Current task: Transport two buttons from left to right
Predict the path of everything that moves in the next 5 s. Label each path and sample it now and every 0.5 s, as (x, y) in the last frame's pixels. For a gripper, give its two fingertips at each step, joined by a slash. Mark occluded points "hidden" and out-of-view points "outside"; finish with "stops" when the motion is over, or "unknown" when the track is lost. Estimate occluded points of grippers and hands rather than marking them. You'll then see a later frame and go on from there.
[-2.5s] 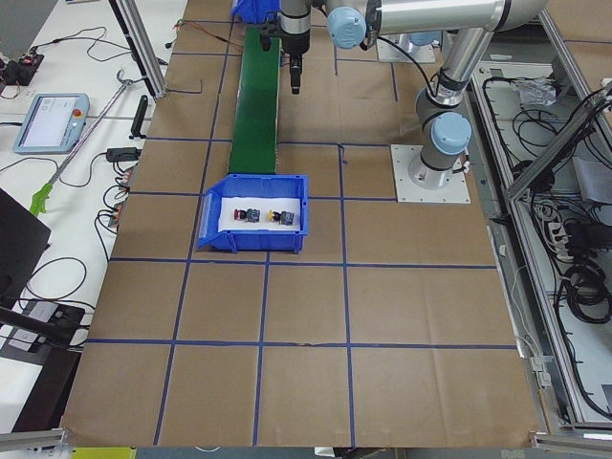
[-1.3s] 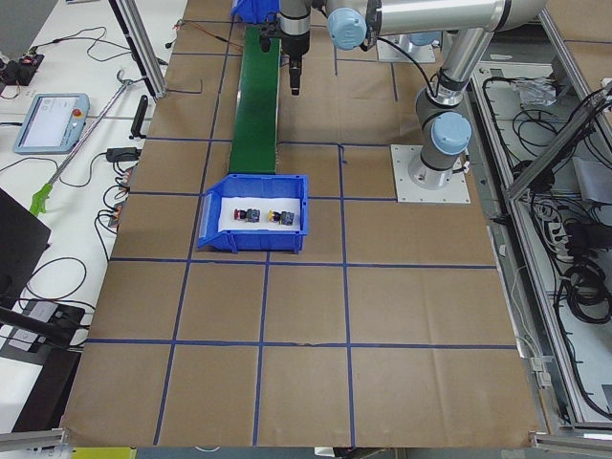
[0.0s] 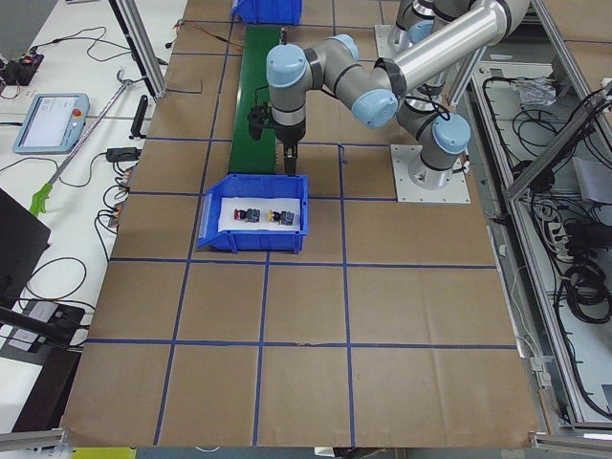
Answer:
yellow push button: (281, 217) (281, 217) (281, 217) (281, 217) (281, 217) (281, 217) (280, 217) (273, 207) (265, 192) (258, 160) (250, 128)
robot's left gripper: (291, 178)/(292, 152) (286, 203)/(287, 178) (286, 216)/(287, 192) (284, 225)/(285, 201) (284, 229)/(285, 206) (282, 228)/(283, 209) (280, 225)/(281, 215) (272, 220)/(272, 210) (268, 201)/(268, 190) (260, 178)/(260, 167) (253, 136)/(252, 127)

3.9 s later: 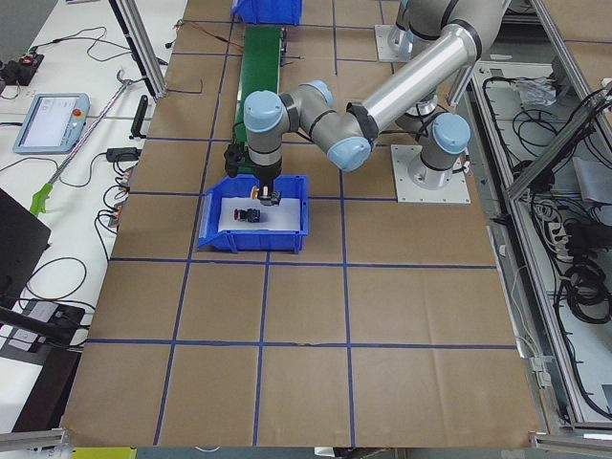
yellow push button: (266, 196) (259, 164) (251, 132) (251, 129) (252, 134) (254, 138) (254, 134) (255, 130) (255, 127) hidden hidden
robot's left gripper: (268, 204)/(269, 193) (262, 183)/(262, 171) (252, 141)/(252, 131) (258, 135)/(256, 126) (255, 144)/(253, 135) (258, 145)/(257, 137) (253, 140)/(250, 122) (256, 117)/(253, 97) (254, 114)/(252, 93) (251, 151)/(251, 128) (255, 194)/(255, 168)

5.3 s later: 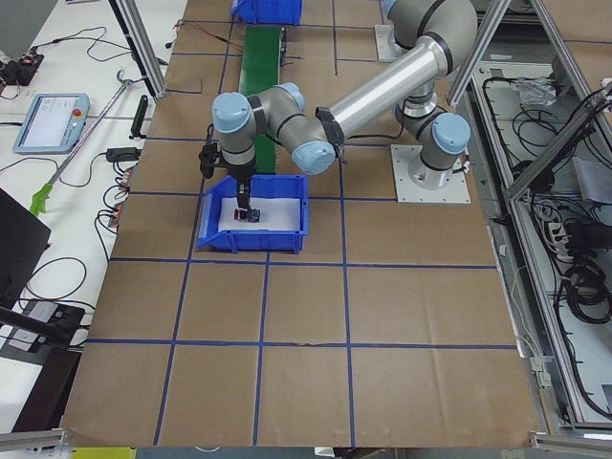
yellow push button: hidden (256, 109) (257, 107) (257, 103) (257, 99) (258, 95) (258, 92) hidden hidden hidden hidden
red push button: (247, 215) (247, 215) (247, 215) (247, 215) (246, 212) (244, 207) (242, 201) (243, 179) (245, 158) (250, 143) (253, 137)
robot's left gripper: (247, 206)/(249, 181) (237, 215)/(239, 190) (234, 225)/(237, 201) (239, 227)/(241, 204) (240, 225)/(241, 209) (238, 220)/(238, 211) (235, 207)/(236, 198) (237, 195)/(238, 186) (238, 162)/(239, 154) (242, 138)/(242, 130) (248, 146)/(248, 139)

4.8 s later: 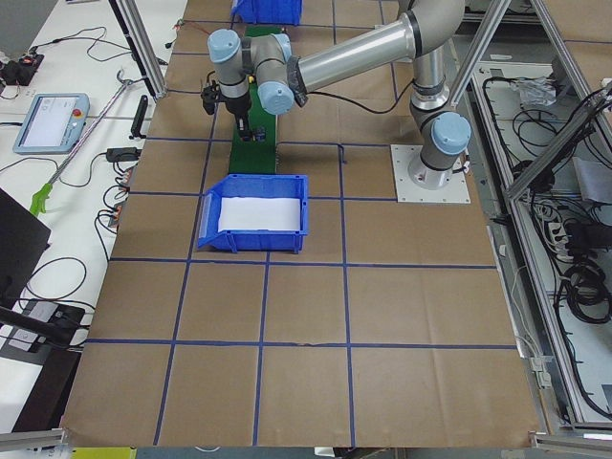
yellow push button: hidden hidden hidden hidden hidden (260, 59) (261, 56) (261, 53) (262, 49) (262, 46) (262, 44)
red push button: (252, 134) (253, 140) (253, 146) (254, 147) (254, 142) (254, 137) (255, 132) (255, 128) (255, 123) (256, 119) (256, 115)
robot's left gripper: (247, 140)/(247, 133) (249, 152)/(249, 145) (248, 156)/(248, 149) (244, 156)/(244, 137) (251, 136)/(250, 116) (273, 104)/(272, 84) (278, 96)/(278, 76) stops
robot's right gripper: outside outside outside outside outside (272, 12)/outside (260, 26)/(263, 14) (256, 34)/(259, 22) (263, 43)/(267, 30) (266, 50)/(269, 38) (265, 48)/(267, 42)

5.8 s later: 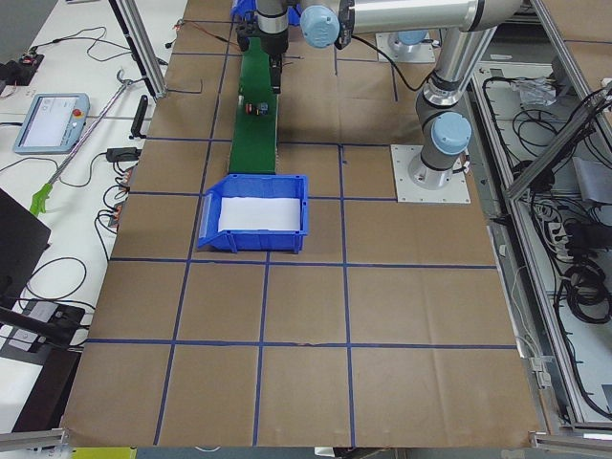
red push button: (256, 109) (257, 105) (258, 101) (258, 97) (258, 93) (258, 89) (259, 85) (259, 81) (259, 78) (259, 75) (259, 71)
robot's right gripper: outside outside outside outside (285, 5)/(285, 0) (287, 7)/(287, 1) (285, 3)/outside outside outside outside outside

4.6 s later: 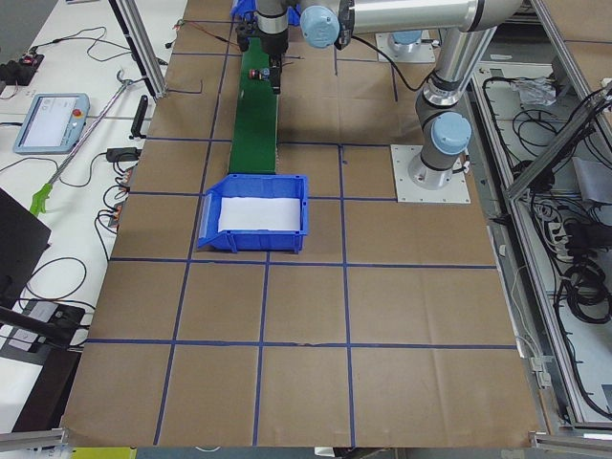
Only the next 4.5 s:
red push button: (259, 74) (259, 71) (260, 68) (260, 64) (261, 61) (261, 58) (261, 54) (262, 51) (262, 48) (262, 45)
robot's right gripper: outside outside outside (268, 2)/outside (264, 13)/(269, 1) (264, 16)/(269, 4) (264, 17)/(269, 6) (264, 22)/(269, 11) (266, 34)/(270, 24) (266, 42)/(270, 31)

